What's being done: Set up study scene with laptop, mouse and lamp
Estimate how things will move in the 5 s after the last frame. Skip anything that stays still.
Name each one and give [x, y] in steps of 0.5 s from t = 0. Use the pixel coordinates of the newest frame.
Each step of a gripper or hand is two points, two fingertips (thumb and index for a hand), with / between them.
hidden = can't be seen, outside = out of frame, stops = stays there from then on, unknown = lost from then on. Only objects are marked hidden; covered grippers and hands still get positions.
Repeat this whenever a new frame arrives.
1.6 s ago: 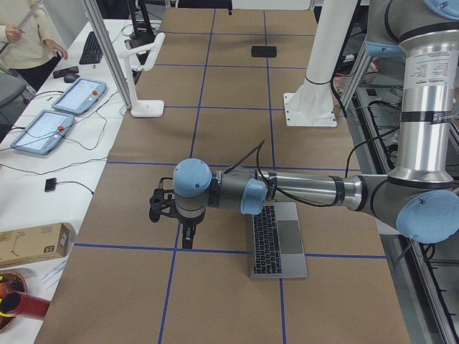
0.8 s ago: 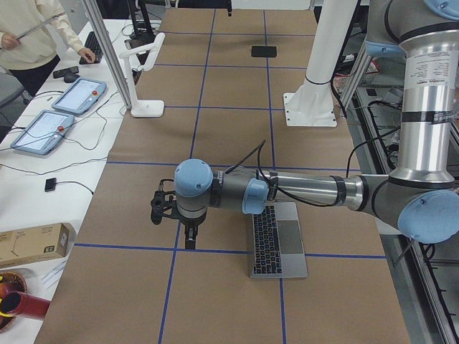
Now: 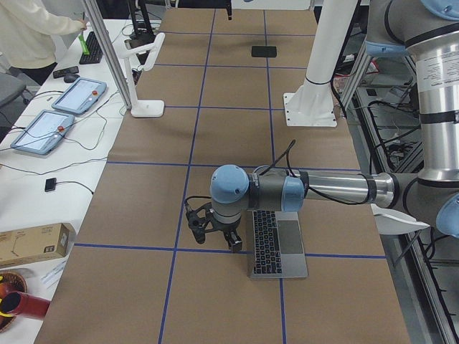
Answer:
grey open laptop: [275, 235] [275, 235] [275, 235] [275, 235] [275, 235] [275, 235] [275, 235] [275, 235] [263, 232] [250, 226] [237, 204]
black smartphone: [66, 72] [66, 72] [66, 72] [66, 72] [66, 72] [65, 67] [56, 39] [48, 10] hidden hidden hidden
hand on the left: [83, 23]/[86, 27] [84, 31]/[88, 33] [86, 39]/[89, 39] [86, 47]/[91, 45] [73, 61]/[75, 62] [61, 69]/[62, 73] [55, 42]/[57, 45] [49, 15]/[52, 17] outside outside outside
hand on the right: outside outside outside outside outside [60, 49]/[65, 49] [53, 27]/[59, 28] [46, 5]/[52, 7] outside outside outside
robot's left gripper: [231, 247]/[220, 222] [251, 253]/[233, 232] [259, 253]/[237, 236] [264, 248]/[239, 235] [268, 240]/[243, 229] [267, 231]/[244, 220] [268, 235]/[245, 223] [261, 229]/[244, 221] [244, 216]/[241, 215] [239, 202]/[237, 201] [224, 181]/[223, 180]
robot's right gripper: [232, 21]/[231, 14] [234, 22]/[233, 16] [235, 23]/[234, 17] [236, 23]/[235, 17] [237, 23]/[236, 16] [238, 23]/[237, 16] stops

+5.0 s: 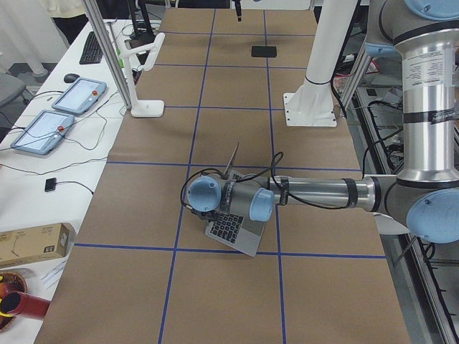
grey open laptop: [237, 205] [225, 182] [213, 159] [202, 136] [202, 123] [202, 115] [198, 115] [195, 114] [193, 111] [191, 107] [190, 106]
robot's left gripper: [225, 181]/[223, 181] [204, 153]/[203, 153] [194, 123]/[193, 123] [189, 102]/[188, 102] [188, 88]/[187, 88] [192, 84]/[191, 84] [190, 85]/[189, 85] [183, 89]/[182, 89] [174, 90]/[173, 89] [181, 85]/[180, 85] [184, 85]/[183, 85]

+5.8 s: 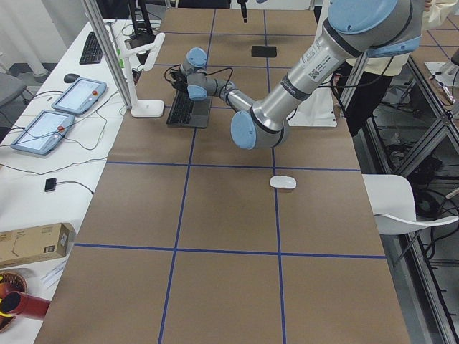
black smartphone: hidden hidden [432, 28] [432, 39] [431, 49] [431, 54] [431, 54] [430, 55] [430, 56] [430, 52] [431, 42]
hand on the left: outside outside [429, 32]/[424, 34] [429, 37]/[424, 40] [429, 42]/[423, 46] [429, 45]/[423, 50] [430, 44]/[424, 49] [430, 46]/[424, 51] [430, 47]/[424, 52] [430, 47]/[424, 52] outside
hand on the right: outside outside [435, 37]/[431, 42] [422, 80]/[419, 86] [409, 124]/[407, 129] [404, 150]/[402, 156] [407, 152]/[406, 158] [406, 152]/[406, 158] [406, 153]/[406, 158] [405, 150]/[404, 156] [401, 144]/[400, 149]
robot's left gripper: [180, 84]/[179, 83] [183, 84]/[174, 79] [192, 87]/[182, 81] [196, 94]/[186, 86] [183, 105]/[174, 95] [182, 125]/[175, 114] [185, 129]/[178, 116] [186, 123]/[180, 110] [188, 120]/[182, 107] stops
robot's right gripper: [247, 23]/[247, 17] [247, 23]/[247, 18] [247, 23]/[247, 17] [246, 23]/[245, 17] [246, 24]/[246, 19] [249, 29]/[249, 26] [257, 42]/[256, 39] [261, 46]/[260, 43] [264, 49]/[263, 45] [266, 50]/[265, 47] [267, 51]/[266, 48]

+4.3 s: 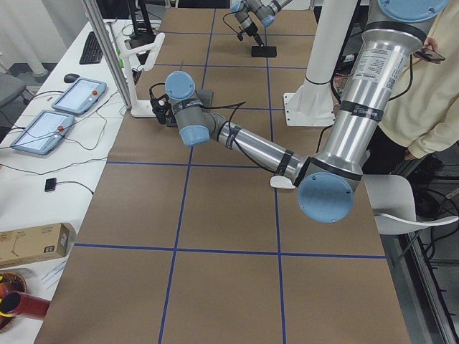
black mouse pad: [264, 52] [264, 53] [265, 54] [252, 47] [237, 40] [225, 35] [219, 35] [213, 34] [212, 39] [212, 45] [214, 56]
black smartphone: [430, 55] [430, 46] [431, 36] hidden hidden hidden hidden hidden hidden hidden hidden
hand on the right: [407, 153]/[406, 158] [402, 147]/[401, 152] [398, 141]/[397, 145] outside outside outside outside outside outside outside outside
robot's left gripper: [188, 120]/[183, 107] [189, 119]/[184, 107] [189, 120]/[184, 108] [191, 125]/[186, 113] [178, 143]/[174, 130] [159, 183]/[155, 170] [160, 226]/[160, 211] [170, 242]/[172, 227] [173, 244]/[175, 230] stops
robot's right gripper: [266, 50]/[264, 47] [267, 51]/[265, 48] [267, 51]/[266, 50] [260, 48]/[260, 48] [241, 37]/[241, 37] [230, 28]/[230, 28] [220, 23]/[220, 23] [215, 29]/[215, 28] [218, 38]/[218, 37] [218, 43]/[218, 43] [218, 48]/[218, 47]

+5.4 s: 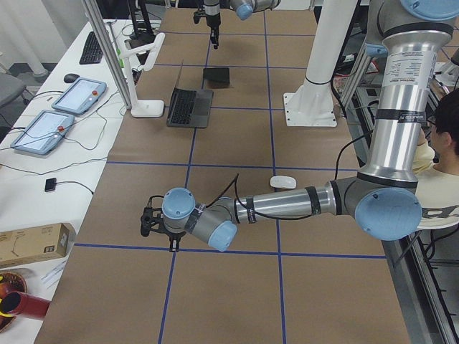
black smartphone: hidden hidden hidden [407, 132] hidden hidden hidden [402, 126] stops
robot's left gripper: [174, 245]/[176, 231] [174, 244]/[176, 230] [180, 226]/[180, 212] [195, 201]/[194, 188] [219, 183]/[216, 170] [240, 181]/[238, 167] [255, 185]/[255, 172] [266, 187]/[266, 173] [274, 187]/[273, 173] [279, 189]/[279, 175] [282, 189]/[282, 175]
robot's right gripper: [217, 50]/[218, 48] [216, 51]/[219, 43] [219, 52]/[220, 43] [223, 48]/[222, 39] [228, 43]/[225, 35] [231, 40]/[228, 32] stops

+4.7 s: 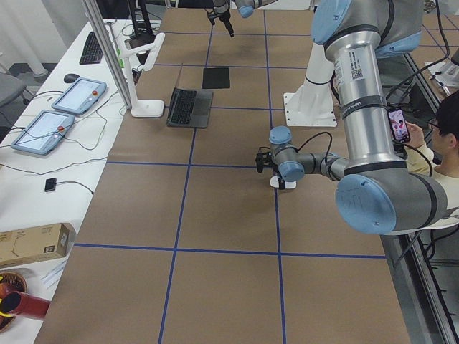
white computer mouse: [283, 182] [283, 180] [283, 178] [282, 176] [274, 160] [262, 141] [246, 119] [234, 102] [224, 89] [219, 80] [222, 74]
robot's left gripper: [281, 189]/[280, 175] [283, 189]/[283, 176] [283, 187]/[283, 177] [283, 182]/[283, 171] [277, 166]/[277, 156] [261, 149]/[261, 138] [247, 126]/[247, 116] [236, 110]/[236, 100] [226, 97]/[225, 88] [219, 86]/[218, 78] [223, 79]/[222, 70]

